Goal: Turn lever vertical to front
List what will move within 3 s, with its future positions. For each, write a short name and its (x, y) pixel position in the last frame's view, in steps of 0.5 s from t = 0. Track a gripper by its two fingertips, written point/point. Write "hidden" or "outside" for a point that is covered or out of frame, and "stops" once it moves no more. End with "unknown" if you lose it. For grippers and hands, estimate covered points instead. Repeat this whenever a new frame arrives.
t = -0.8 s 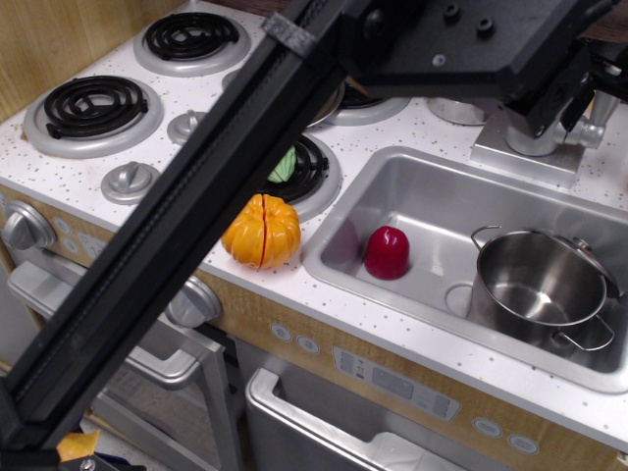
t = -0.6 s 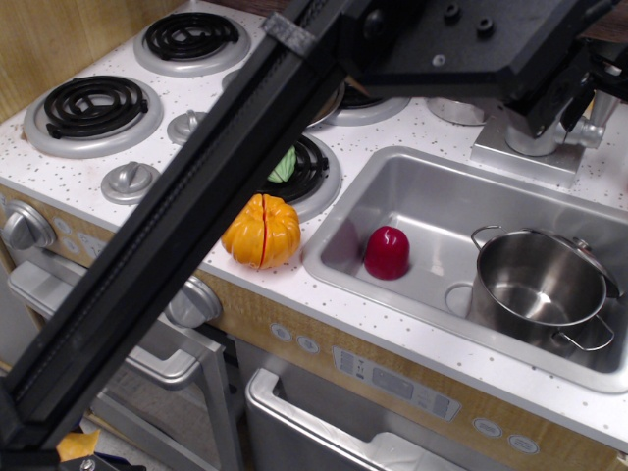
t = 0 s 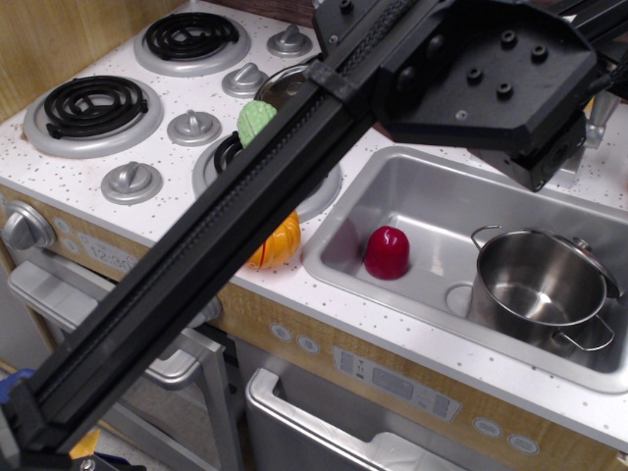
black robot gripper: (579, 113)/(626, 100) (574, 144)/(616, 167) (577, 130)/(621, 136) (579, 116)/(626, 106) (579, 116)/(626, 107) (577, 120)/(623, 116) (573, 123)/(618, 121)

